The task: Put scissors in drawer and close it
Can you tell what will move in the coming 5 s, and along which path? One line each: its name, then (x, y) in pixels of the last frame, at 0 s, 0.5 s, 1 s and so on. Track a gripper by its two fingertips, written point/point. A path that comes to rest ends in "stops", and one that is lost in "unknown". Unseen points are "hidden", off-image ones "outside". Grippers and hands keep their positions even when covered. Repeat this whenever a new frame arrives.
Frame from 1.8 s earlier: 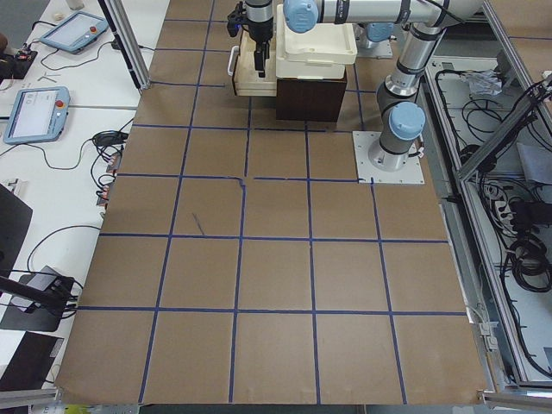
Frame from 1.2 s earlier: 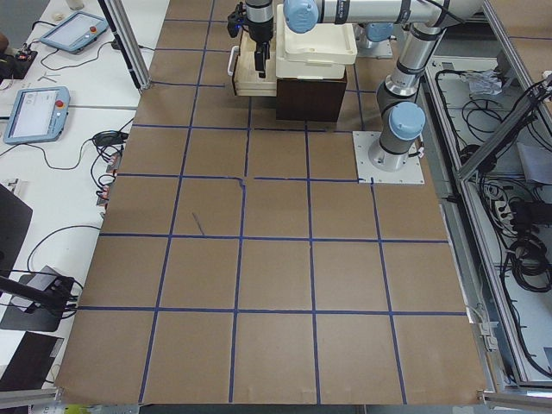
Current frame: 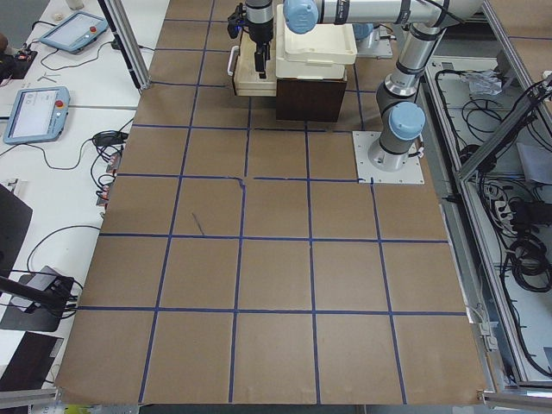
orange-handled scissors: hidden hidden hidden hidden hidden hidden hidden hidden hidden (232, 1) (236, 15)
robot's right gripper: outside outside outside (270, 8)/(255, 5) (269, 11)/(254, 8) (269, 13)/(254, 10) (265, 13)/(259, 12) (259, 2)/(254, 0) outside outside (251, 19)/(245, 17)

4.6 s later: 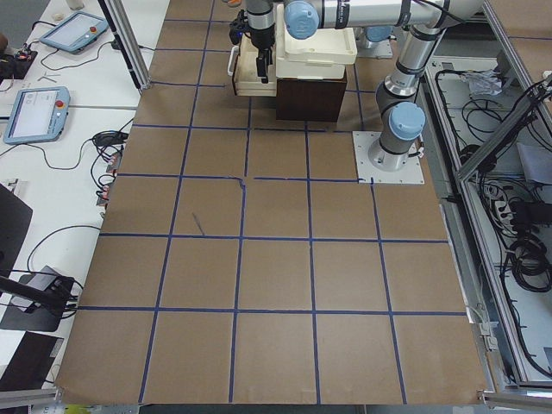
orange-handled scissors: (232, 1) (236, 18) (241, 35) (244, 50) (246, 56) (247, 62) (248, 64) (248, 65) (249, 67) stops
robot's right gripper: outside (253, 24)/(246, 22) (252, 40)/(245, 39) (253, 46)/(245, 46) (255, 54)/(248, 53) (256, 57)/(250, 57) (258, 60)/(252, 60) (259, 61)/(252, 61) (259, 62)/(252, 62) (261, 60)/(248, 59) (255, 38)/(242, 36)

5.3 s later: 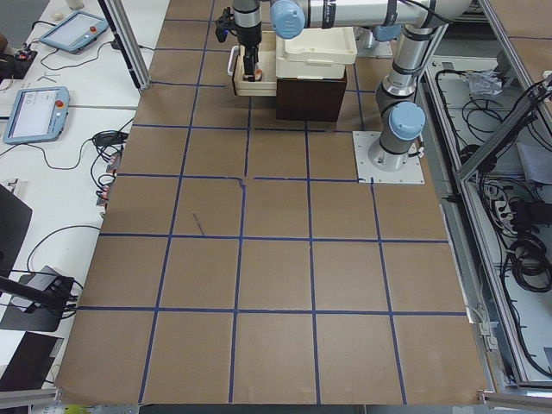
wooden drawer with white handle: (256, 65) (256, 65) (256, 65) (256, 65) (256, 65) (257, 65) (262, 65) (268, 66) (275, 66) (283, 66) (284, 66)
robot's left gripper: (253, 82)/(256, 64) (234, 84)/(236, 65) (226, 93)/(227, 74) (225, 94)/(225, 75) (226, 97)/(227, 77) (229, 97)/(230, 78) (236, 93)/(236, 74) (243, 91)/(244, 72) (251, 92)/(251, 73) (262, 90)/(261, 71) (268, 90)/(267, 71)
robot's right gripper: (249, 14)/(236, 10) outside outside outside stops

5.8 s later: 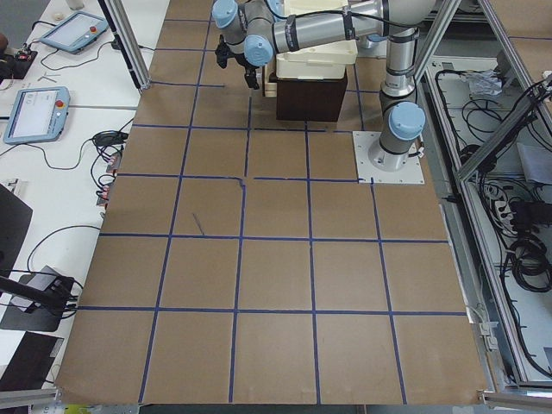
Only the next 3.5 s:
wooden drawer with white handle: (284, 66) (286, 66) (288, 66) (293, 66) stops
robot's left gripper: (257, 89)/(257, 70) (261, 92)/(261, 74) (265, 93)/(264, 74) (270, 92)/(269, 74) (273, 90)/(272, 72) (257, 85)/(257, 67) (246, 76)/(247, 58) (254, 76)/(254, 60)

